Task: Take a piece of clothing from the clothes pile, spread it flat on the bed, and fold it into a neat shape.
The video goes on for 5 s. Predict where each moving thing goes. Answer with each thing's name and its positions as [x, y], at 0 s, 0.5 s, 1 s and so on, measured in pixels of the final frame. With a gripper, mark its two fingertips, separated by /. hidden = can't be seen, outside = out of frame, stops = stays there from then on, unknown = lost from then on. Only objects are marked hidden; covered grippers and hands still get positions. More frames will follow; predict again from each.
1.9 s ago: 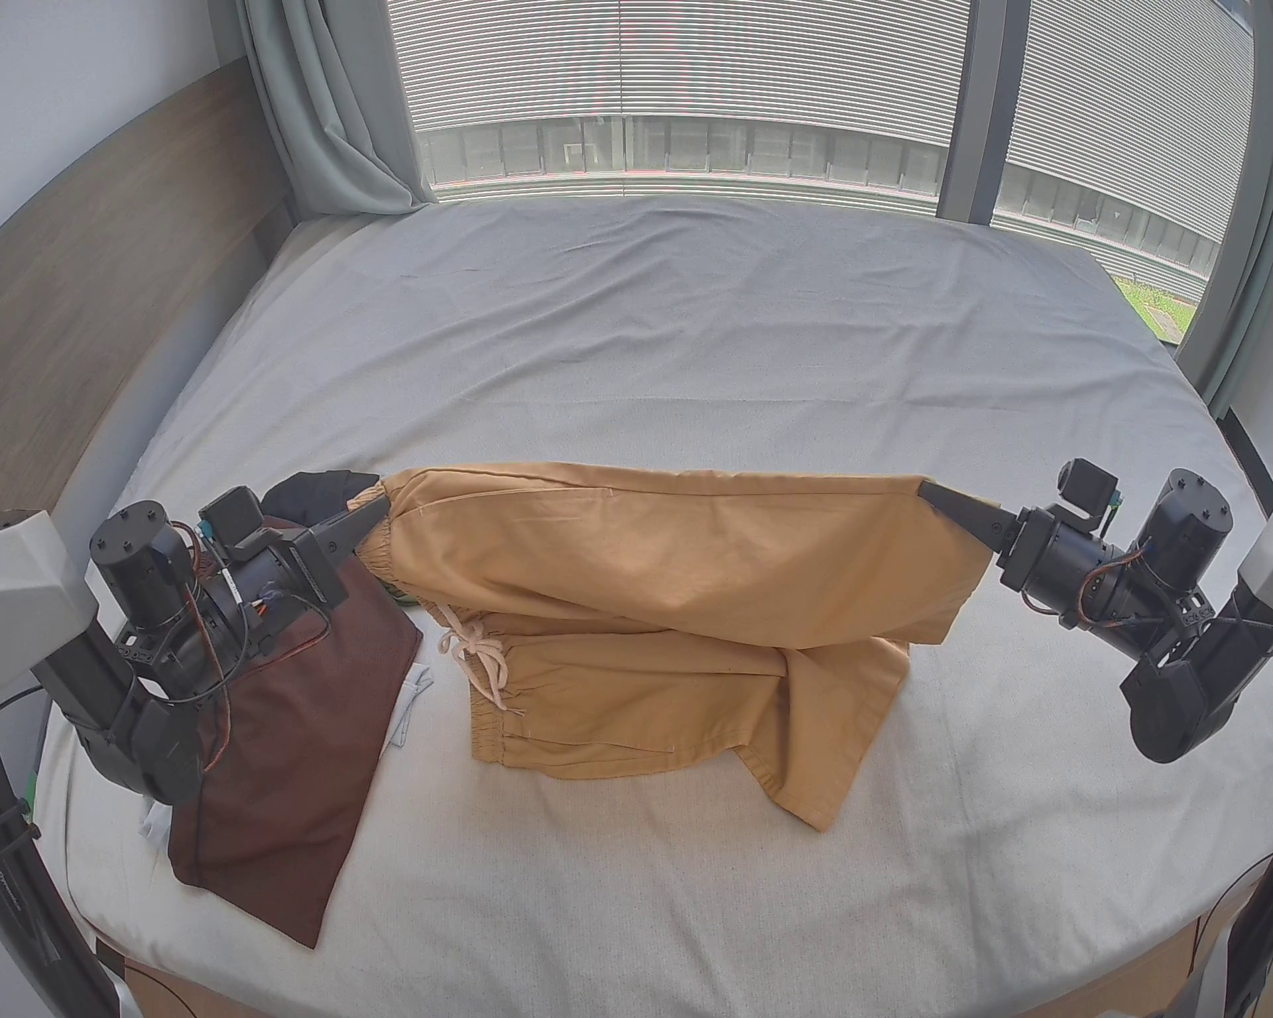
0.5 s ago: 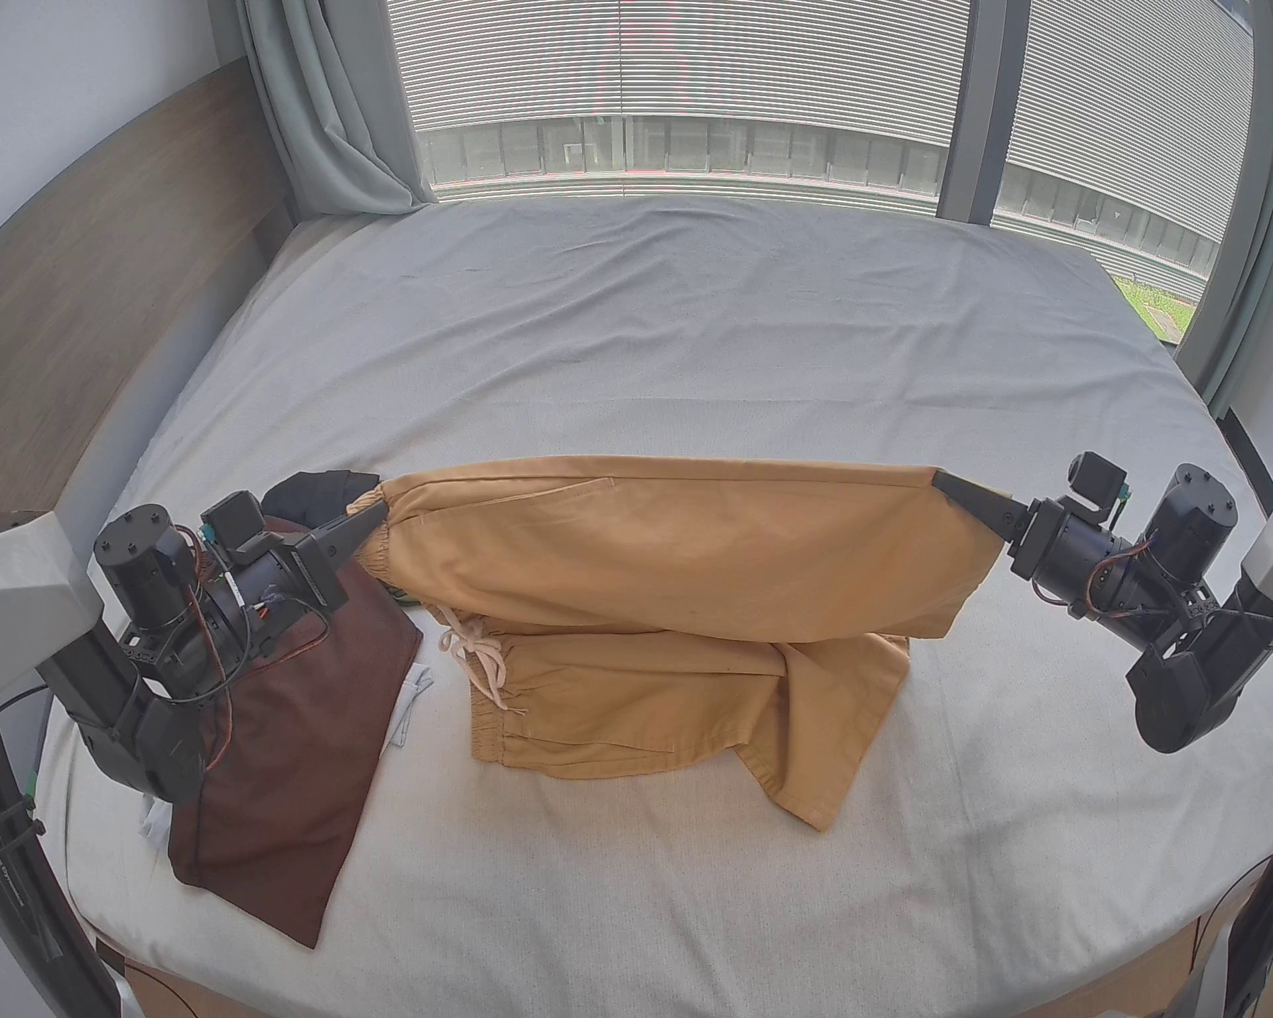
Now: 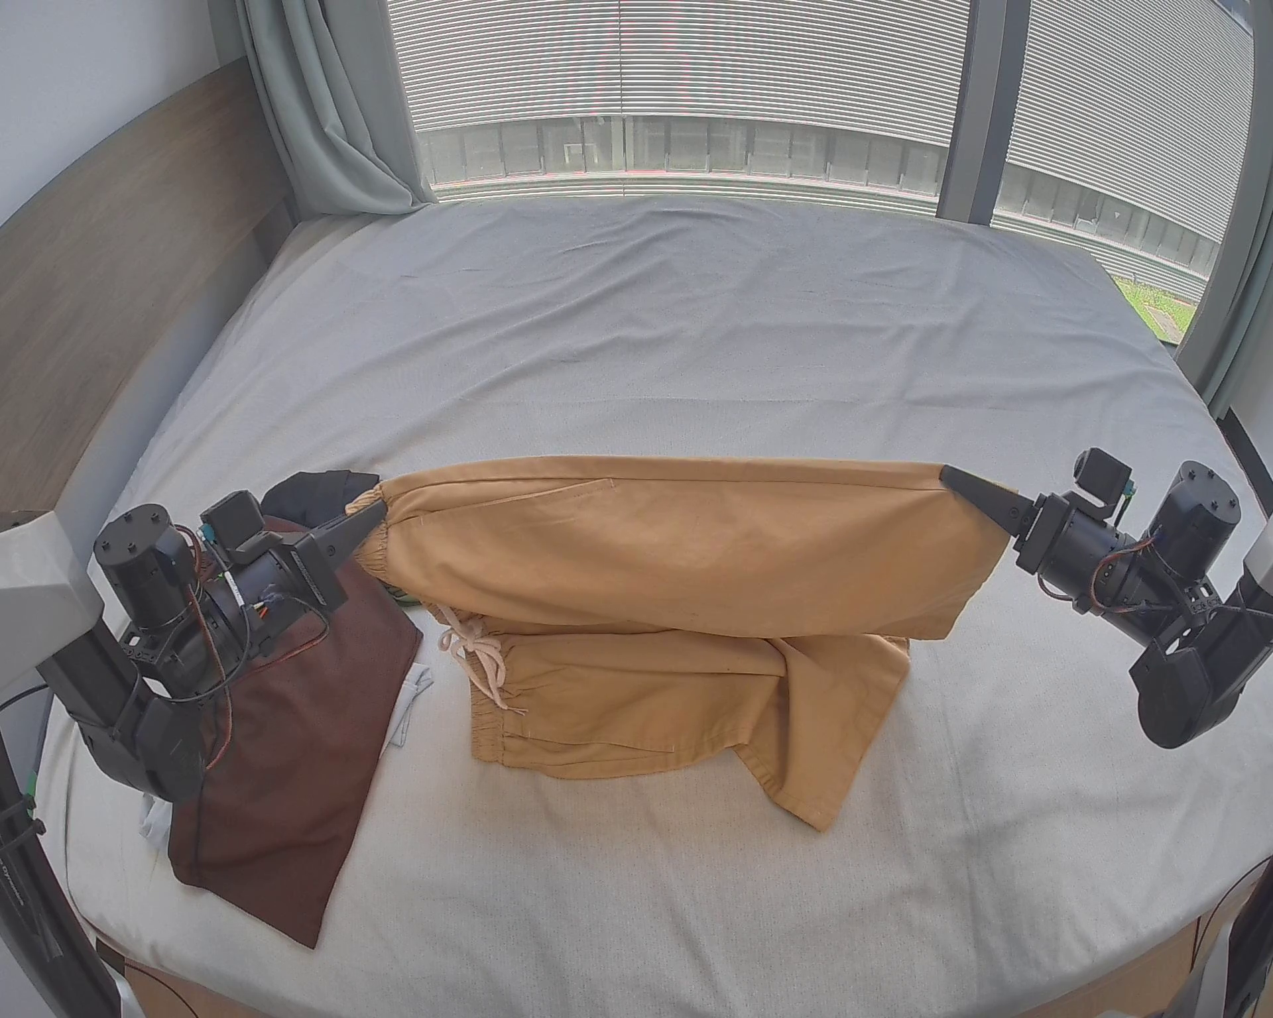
tan drawstring shorts: [690, 606] [690, 606] [690, 604] [688, 583] [684, 579] stops
robot's left gripper: [377, 510]/[380, 509] [376, 509]/[380, 508] [377, 505]/[380, 505] [377, 477]/[381, 477] [384, 467]/[387, 466] [393, 443]/[396, 442] [408, 452]/[412, 451] stops
robot's right gripper: [948, 468]/[948, 468] [952, 466]/[953, 466] [949, 463]/[950, 463] [942, 413]/[943, 413] [928, 409]/[929, 410] [930, 393]/[932, 394] [922, 399]/[923, 400] [906, 390]/[907, 391] [891, 388]/[892, 388] [880, 380]/[881, 381] [871, 376]/[873, 377]

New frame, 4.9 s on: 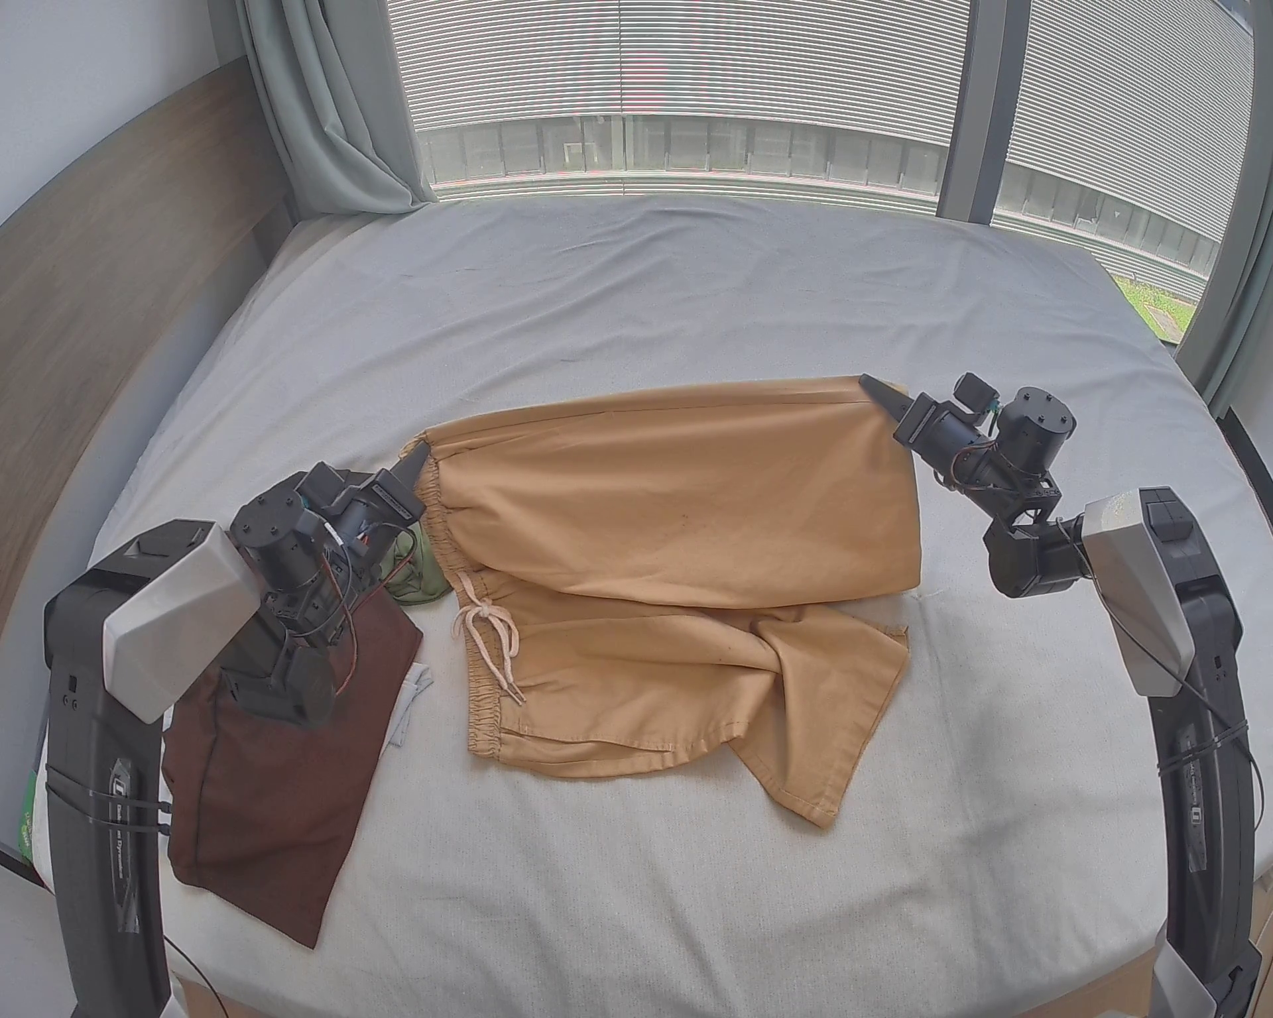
tan drawstring shorts: [680, 571] [676, 575] [674, 586] [673, 601] stops
robot's left gripper: [417, 452]/[419, 450] [414, 454]/[417, 452] [417, 457]/[420, 454] [405, 486]/[444, 447] [405, 499]/[450, 464] [399, 523]/[452, 507] [395, 530]/[450, 525] [405, 580]/[462, 596] [411, 593]/[468, 610] [414, 599]/[471, 615] [415, 602]/[472, 618]
robot's right gripper: [872, 377]/[873, 378] [866, 373]/[867, 373] [848, 421]/[850, 422] [825, 434]/[864, 457] [845, 319]/[887, 346] [858, 360]/[907, 384] [901, 432]/[947, 449] [929, 466]/[974, 484] [912, 524]/[956, 547] [899, 580]/[942, 606] [889, 620]/[932, 647]

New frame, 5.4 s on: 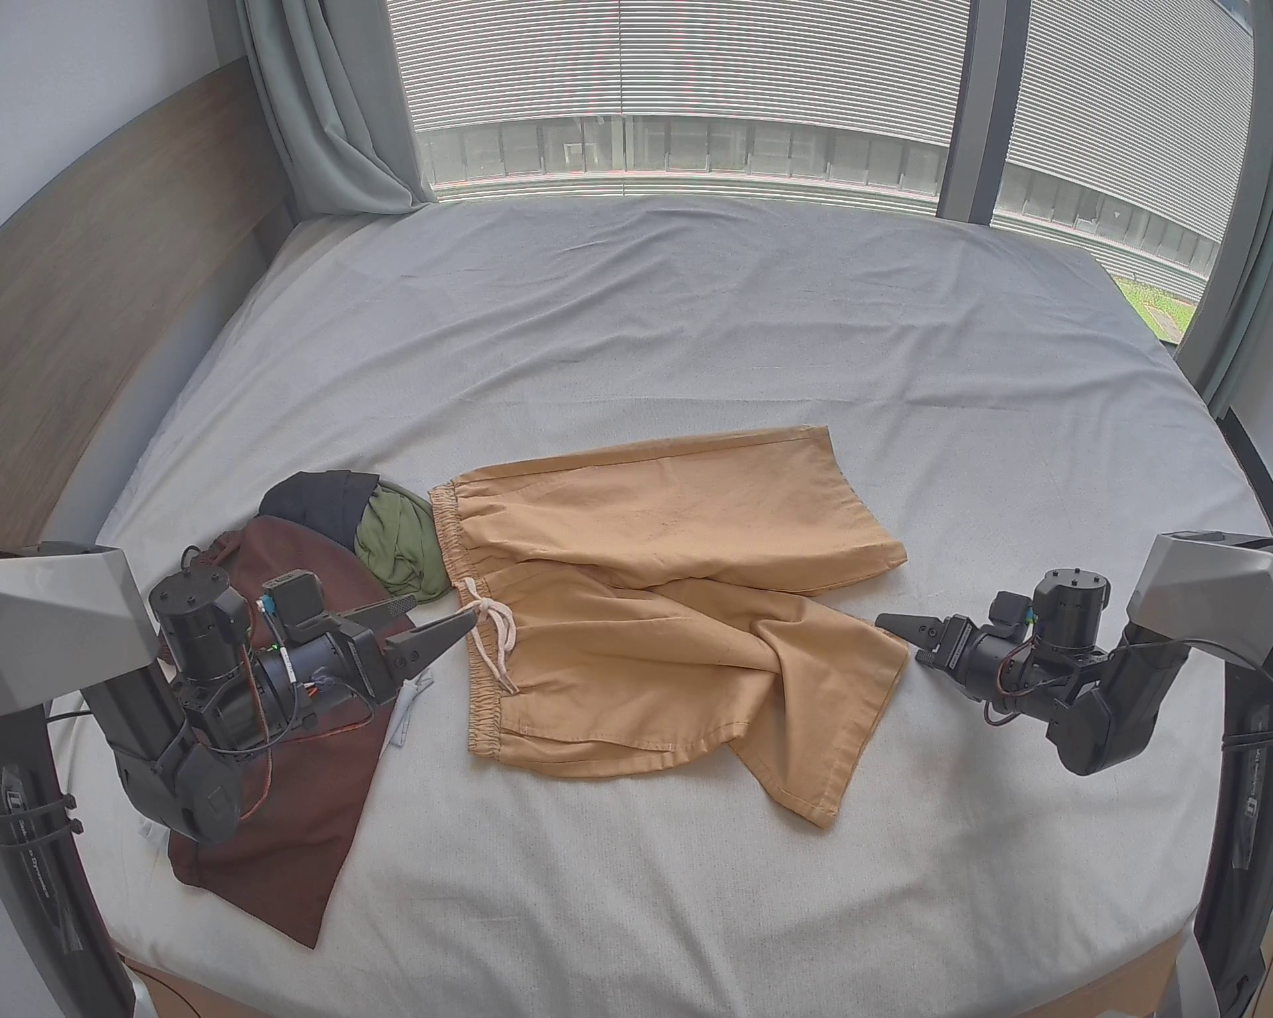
robot's right gripper: [880, 617]/[919, 650] [881, 613]/[903, 637] [895, 612]/[897, 614] [898, 578]/[900, 579] [887, 558]/[912, 583] [884, 588]/[922, 615] [861, 682]/[905, 696] [835, 747]/[884, 755] [822, 780]/[865, 791] [827, 774]/[865, 782] [848, 776]/[851, 776]

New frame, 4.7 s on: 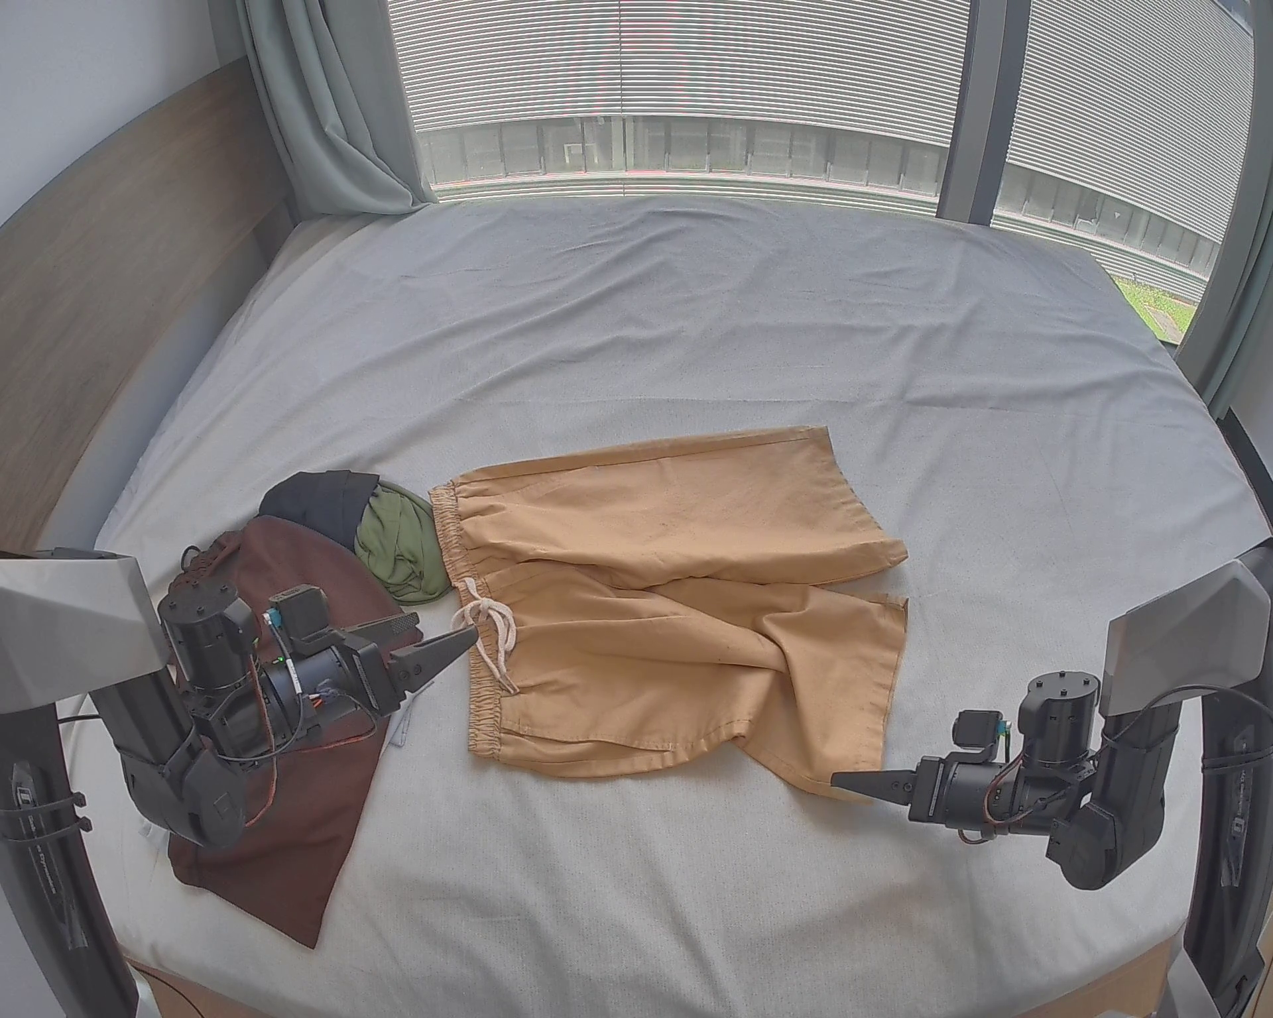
tan drawstring shorts: [676, 604] [676, 604] [676, 604] [676, 604] [676, 604] [676, 604] [676, 608] [676, 616] [676, 630] [678, 647] [678, 650]
robot's left gripper: [418, 620]/[475, 635] [420, 629]/[476, 644] [427, 690]/[482, 703] [451, 725]/[506, 736] [469, 733]/[527, 734] [503, 738]/[508, 739] [493, 754]/[498, 754] [469, 744]/[473, 744] [463, 778]/[467, 778] [447, 791]/[451, 792] [449, 794]/[453, 795]
robot's right gripper: [835, 776]/[862, 781] [849, 774]/[851, 774] [850, 776]/[852, 776] [850, 777]/[852, 777] [850, 776]/[852, 776] [851, 778]/[853, 778] [878, 779]/[881, 779] [903, 774]/[906, 774] [921, 784]/[923, 783] [933, 798]/[936, 797] [931, 800]/[934, 800]

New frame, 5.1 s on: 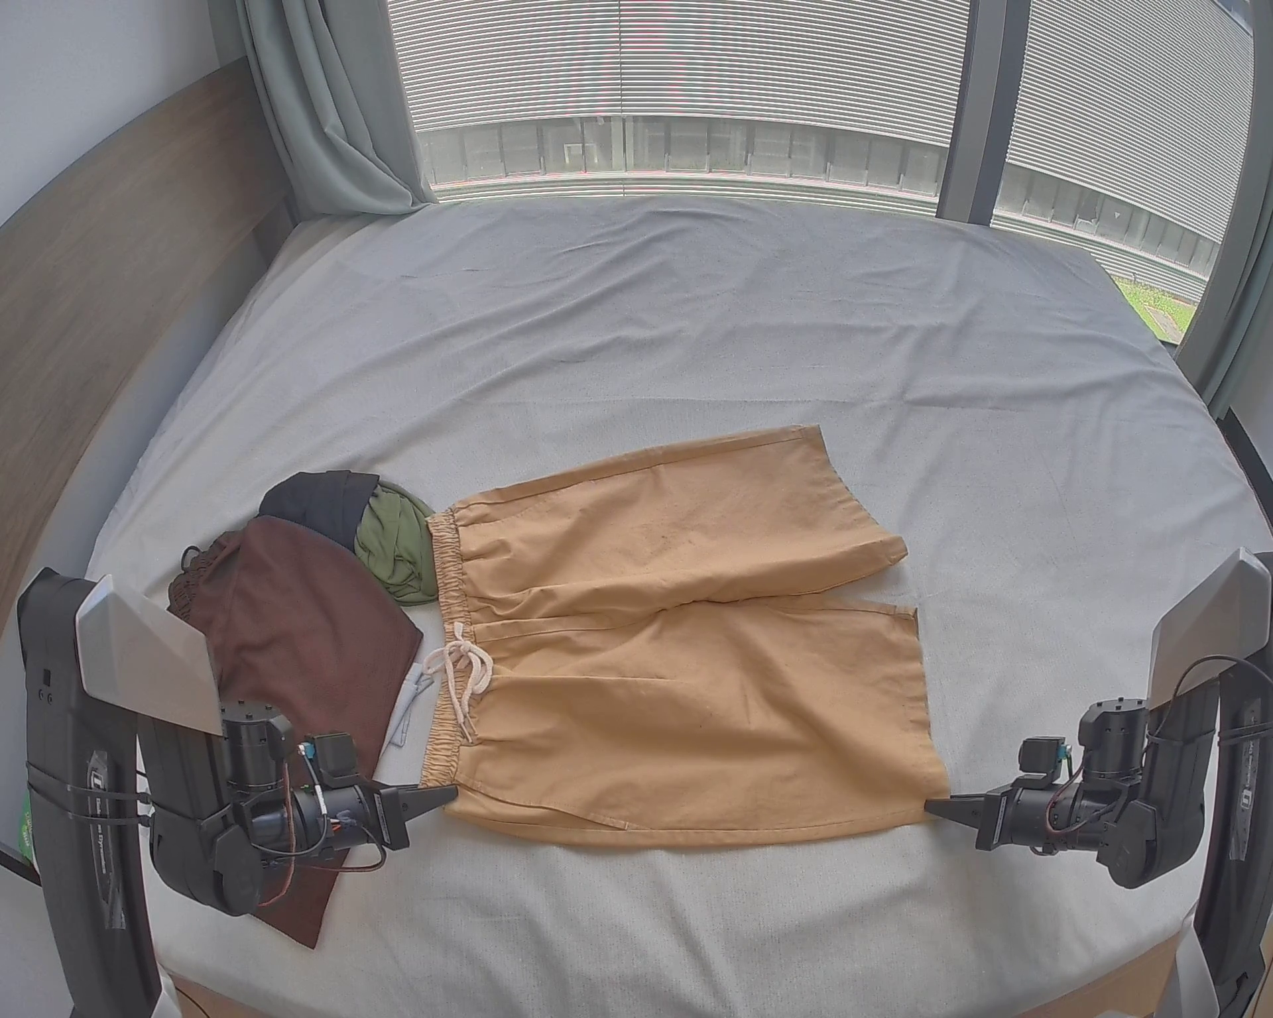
tan drawstring shorts: [678, 650] [678, 650] [678, 650] [678, 650] [678, 653] [678, 656] [676, 684] [674, 705] [674, 701] [670, 686] [668, 671]
robot's left gripper: [449, 791]/[454, 792] [426, 778]/[479, 790] [451, 789]/[462, 791] [455, 790]/[460, 791] [456, 789]/[460, 790] [453, 810]/[457, 811] [443, 853]/[447, 855] [438, 891]/[441, 894] [442, 867]/[446, 870] [453, 811]/[456, 813] [451, 775]/[454, 777]
robot's right gripper: [929, 801]/[937, 799] [907, 804]/[952, 790] [906, 805]/[951, 791] [896, 816]/[941, 799] [914, 798]/[925, 794] [921, 812]/[923, 811] [925, 841]/[927, 839] [928, 857]/[931, 855] [927, 821]/[929, 819] [923, 764]/[925, 763] [923, 738]/[925, 737]

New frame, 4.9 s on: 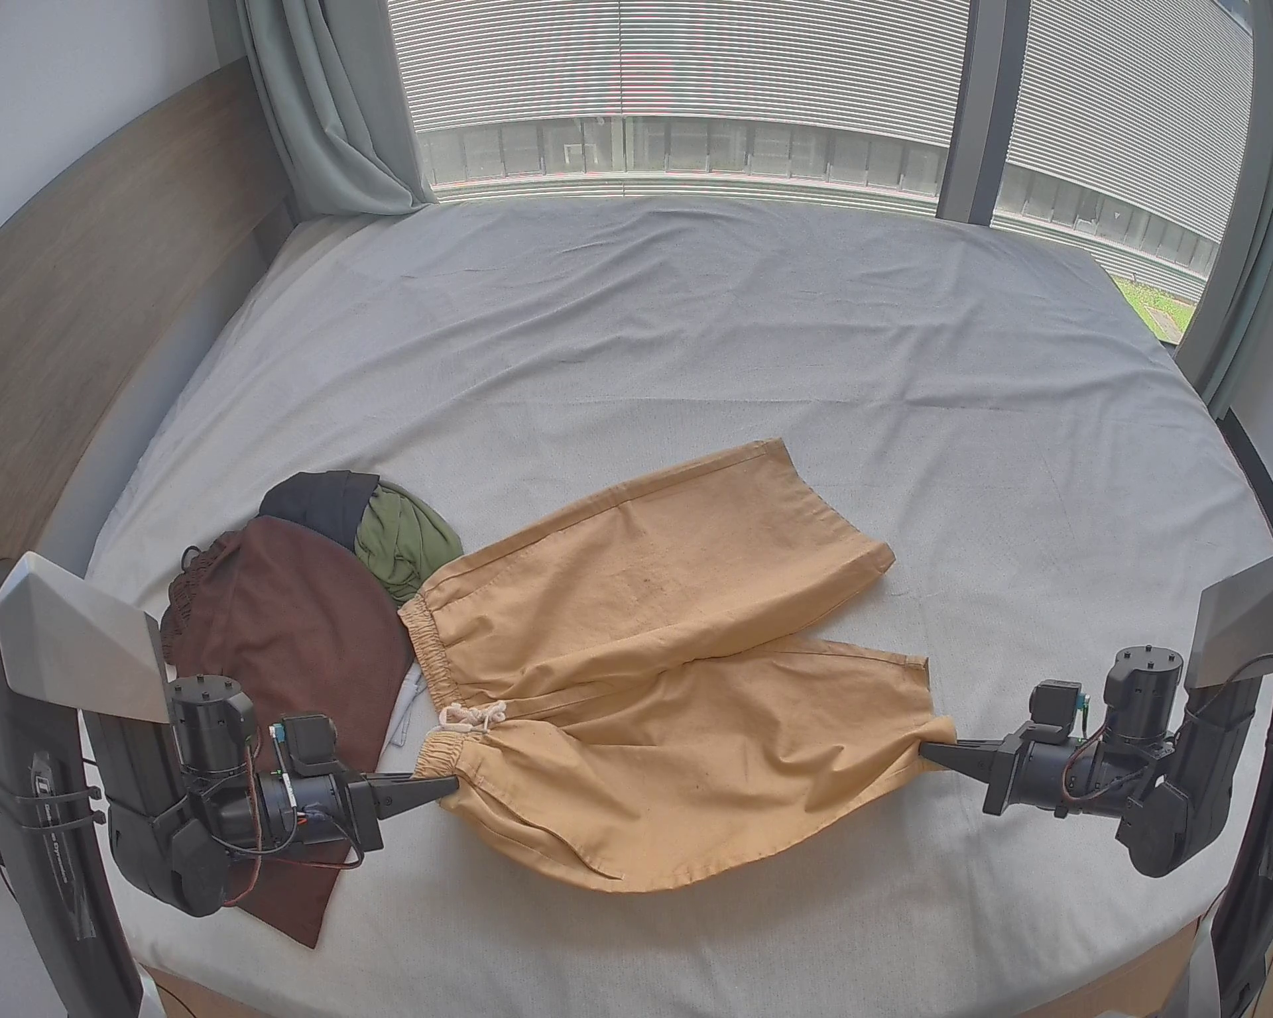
tan drawstring shorts: [668, 676] [664, 652] [664, 638] [662, 634] [660, 622] [658, 616] [659, 613] [664, 603] [670, 591] [662, 581] [652, 575]
robot's left gripper: [452, 782]/[455, 784] [445, 736]/[448, 737] [443, 718]/[447, 718] [441, 713]/[445, 714] [438, 698]/[441, 698] [432, 684]/[436, 684] [428, 675]/[432, 675] [421, 658]/[425, 657] [415, 634]/[418, 633] [404, 600]/[408, 598] [400, 597]/[404, 595]
robot's right gripper: [923, 744]/[925, 743] [926, 703]/[927, 702] [934, 678]/[936, 677] [939, 660]/[941, 659] [943, 638]/[945, 637] [941, 630]/[943, 630] [935, 619]/[936, 617] [925, 591]/[927, 590] [914, 515]/[916, 515] [879, 455]/[881, 455] [853, 430]/[855, 431]

